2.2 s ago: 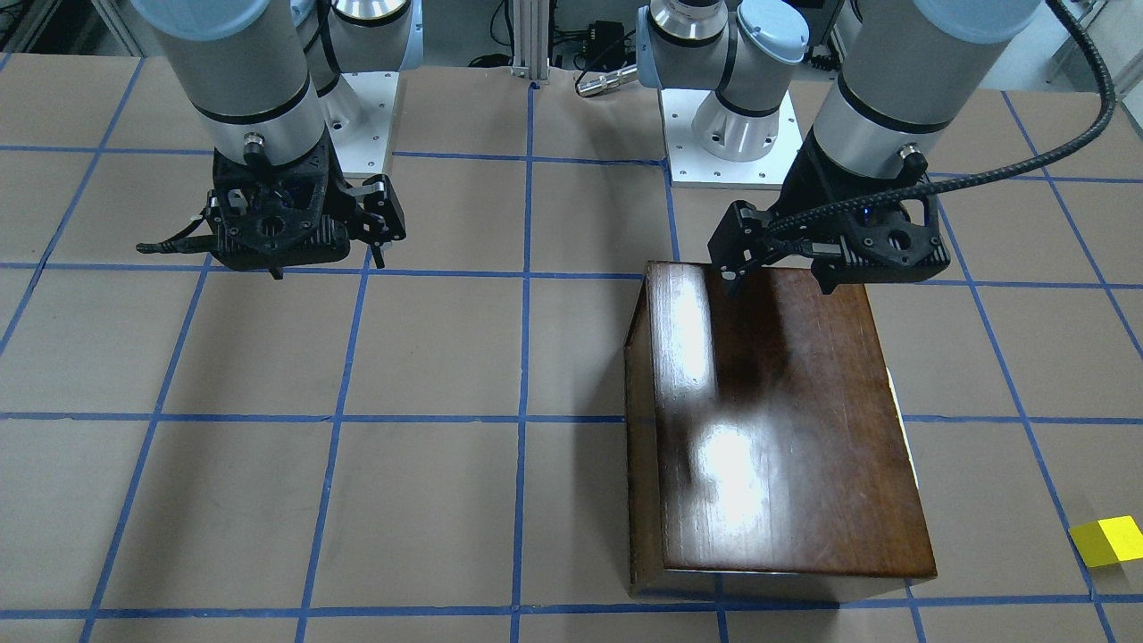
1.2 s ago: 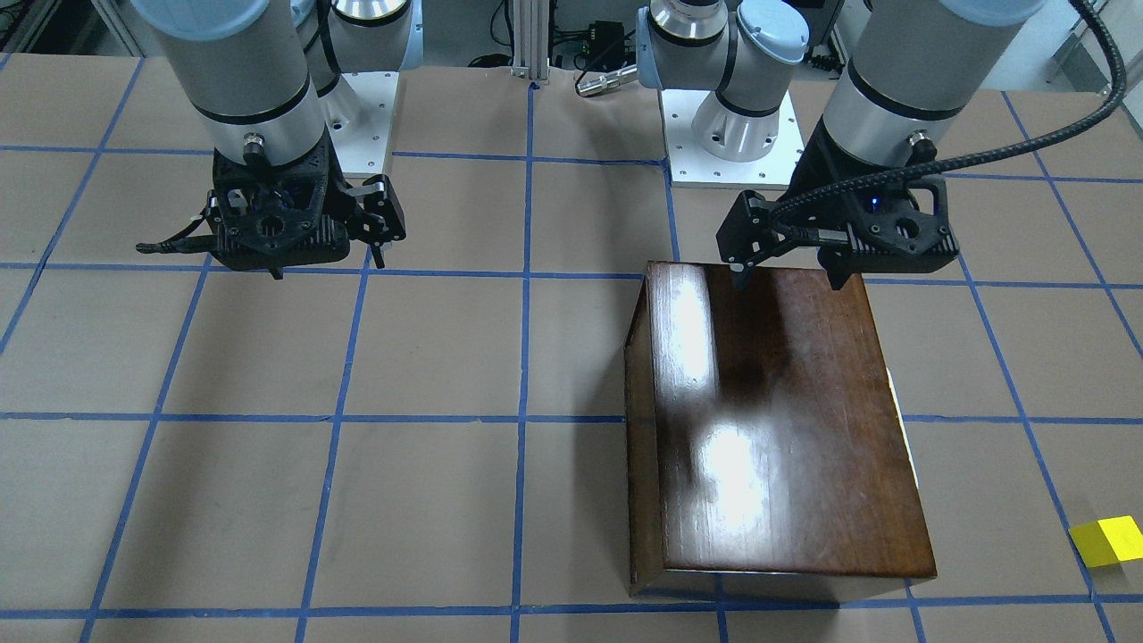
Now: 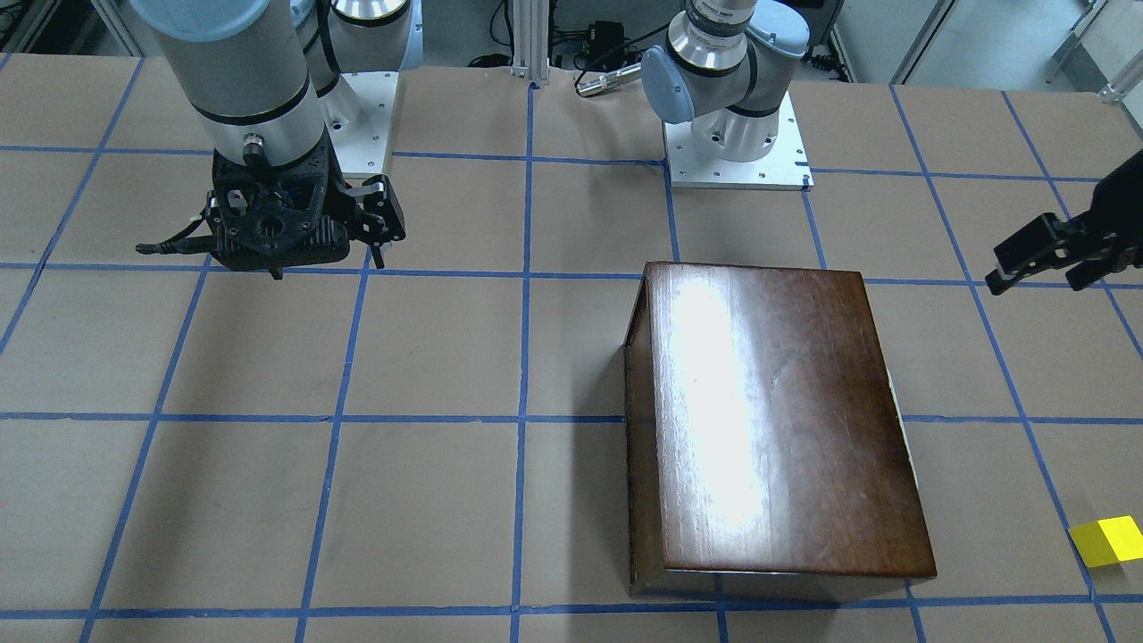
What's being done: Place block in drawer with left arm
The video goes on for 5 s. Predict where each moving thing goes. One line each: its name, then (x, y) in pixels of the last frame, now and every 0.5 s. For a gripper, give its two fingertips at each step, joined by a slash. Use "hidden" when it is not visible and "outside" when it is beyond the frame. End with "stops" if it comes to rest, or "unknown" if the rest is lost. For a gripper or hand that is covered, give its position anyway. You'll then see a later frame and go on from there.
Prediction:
light wooden drawer with dark front: (789, 434) (789, 434) (789, 434) (789, 434) (789, 434) (789, 434) (794, 434) (814, 433) (834, 433) (856, 433) (881, 433)
robot's left gripper: (1063, 285)/(989, 288) (1105, 285)/(1040, 286) (1075, 389)/(1020, 379) (1012, 448)/(962, 429) (963, 447)/(918, 427) (932, 448)/(888, 428) (919, 453)/(878, 435) (929, 449)/(888, 433) (969, 437)/(927, 424) (1010, 420)/(970, 411) (1040, 403)/(1002, 398)

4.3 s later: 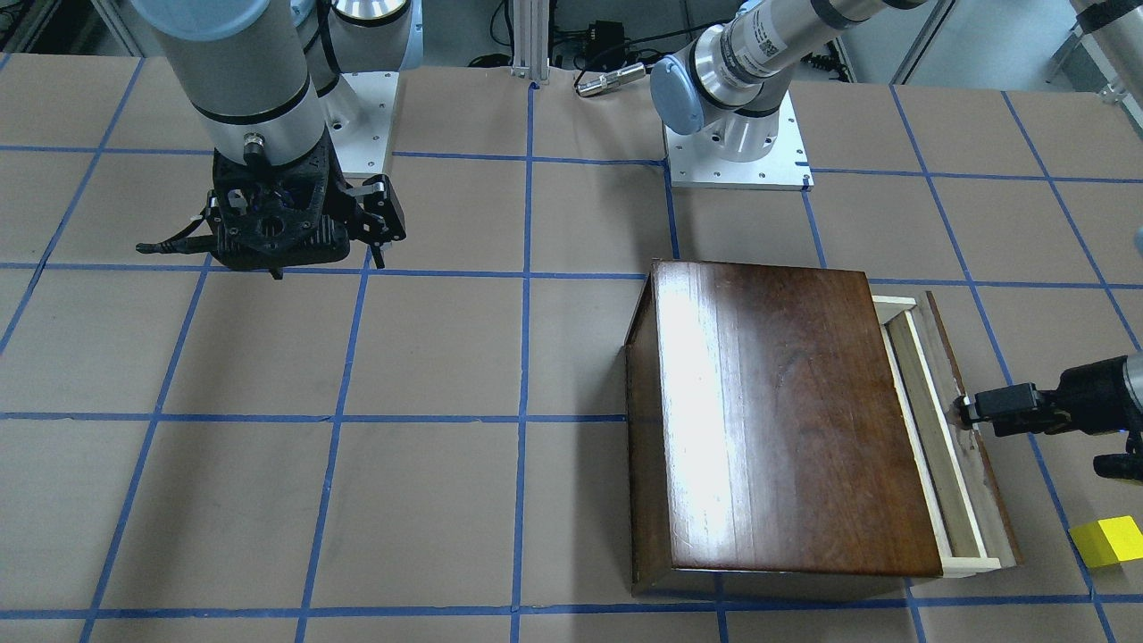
light wooden drawer with dark front: (845, 432) (870, 433) (895, 434) (907, 434) stops
robot's left gripper: (991, 428)/(951, 418) (1029, 409)/(990, 403) (1049, 398)/(1011, 394) (1088, 385)/(1045, 380) (1133, 300)/(1079, 292) (1104, 224)/(1041, 216) (985, 223)/(904, 221) (882, 248)/(792, 246) (872, 259)/(780, 258) (900, 257)/(805, 255) (1046, 256)/(945, 244)

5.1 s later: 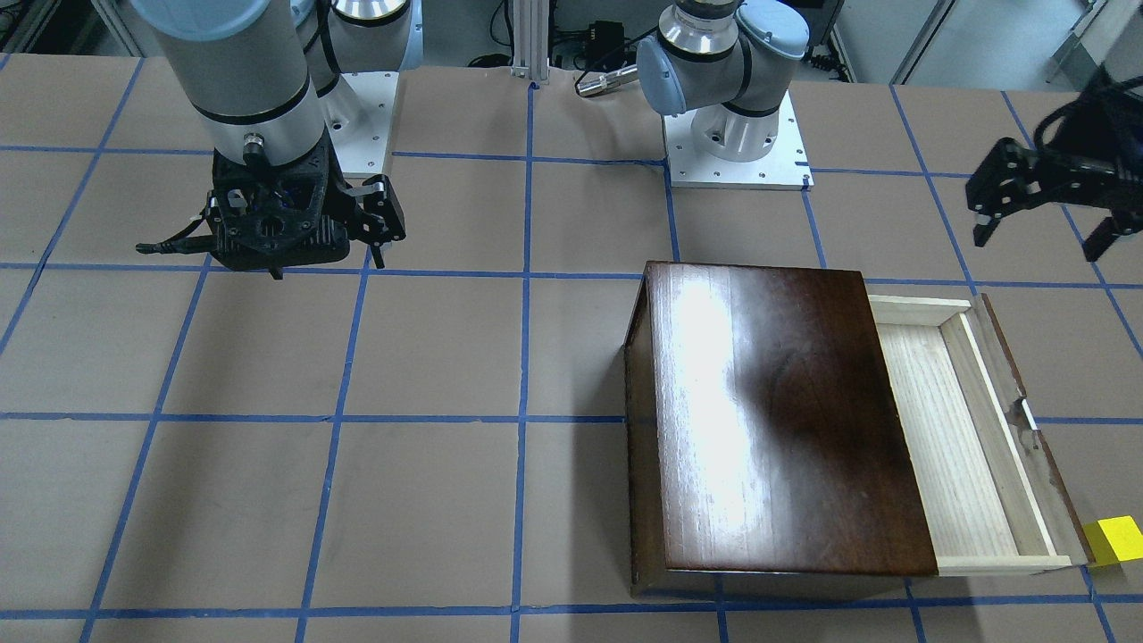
robot's left gripper: (1085, 257)/(984, 242) outside outside outside outside outside/(1126, 482) outside/(1115, 494) (1133, 575)/(1092, 507) (1118, 580)/(1080, 513) (1108, 576)/(1072, 510) (1106, 573)/(1074, 517)

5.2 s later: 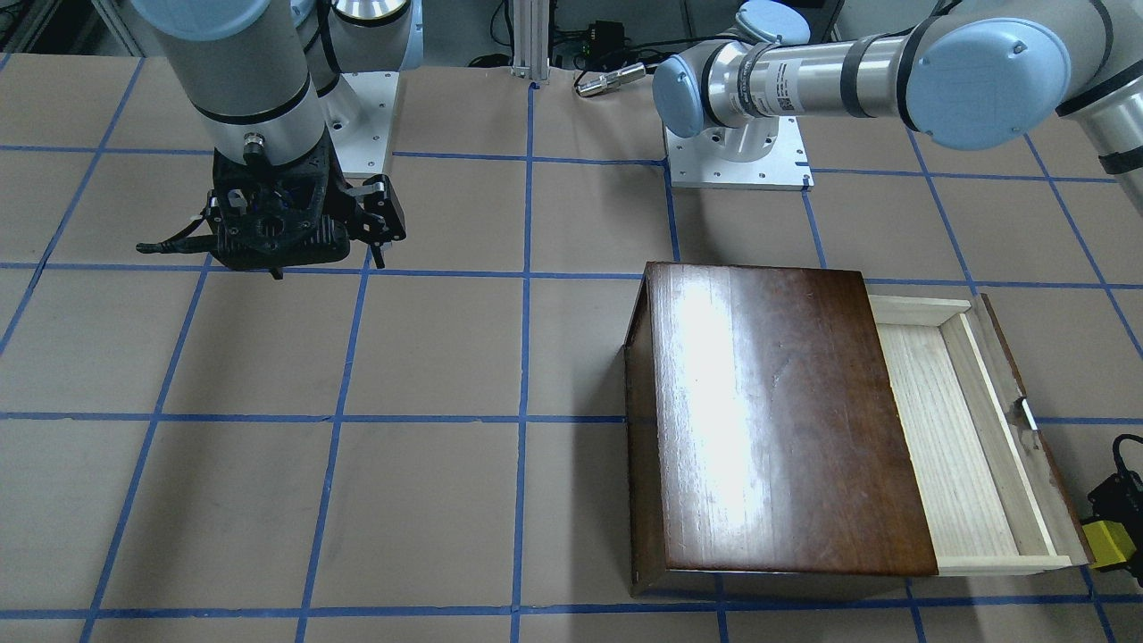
yellow block: (1106, 543) (1106, 544) (1106, 545) hidden hidden hidden hidden (995, 391) (948, 402) (945, 408) (943, 413)
robot's left gripper: (1104, 571)/(1078, 525) (1102, 569)/(1080, 530) (1103, 569)/(1081, 530) (1103, 569)/(1081, 530) (1123, 556)/(1100, 516) outside (1110, 407)/(1090, 363) (986, 423)/(974, 380) (943, 431)/(933, 390) (964, 432)/(938, 361) (992, 333)/(949, 261)

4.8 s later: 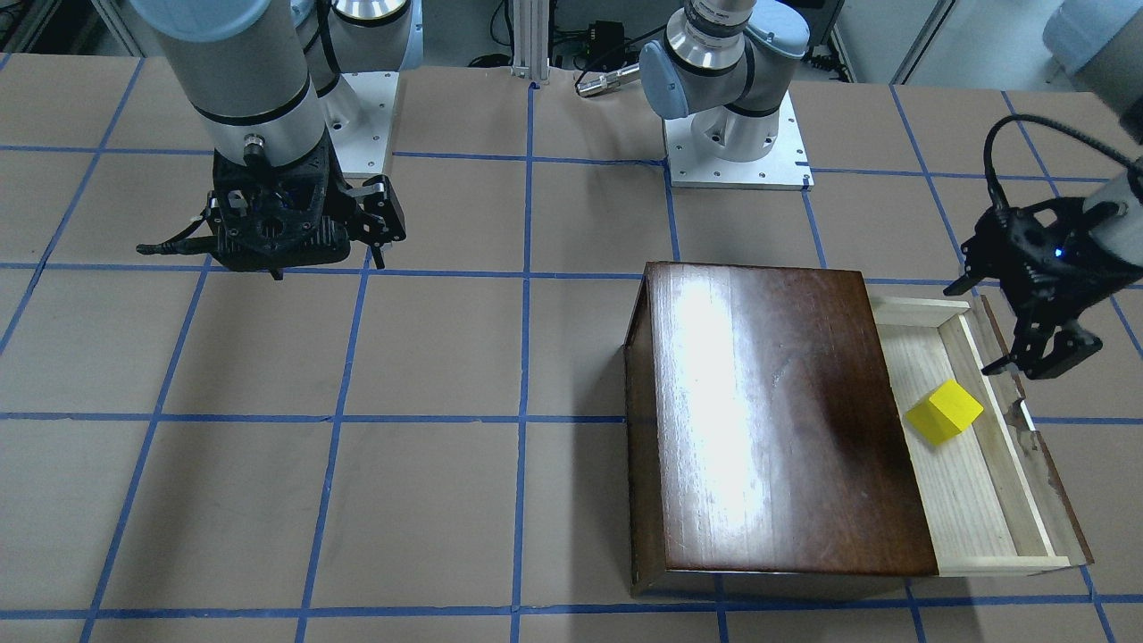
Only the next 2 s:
robot's left gripper: (982, 373)/(948, 300) (1005, 274)/(937, 212) (938, 260)/(852, 223) (835, 262)/(747, 247) (835, 251)/(747, 250)

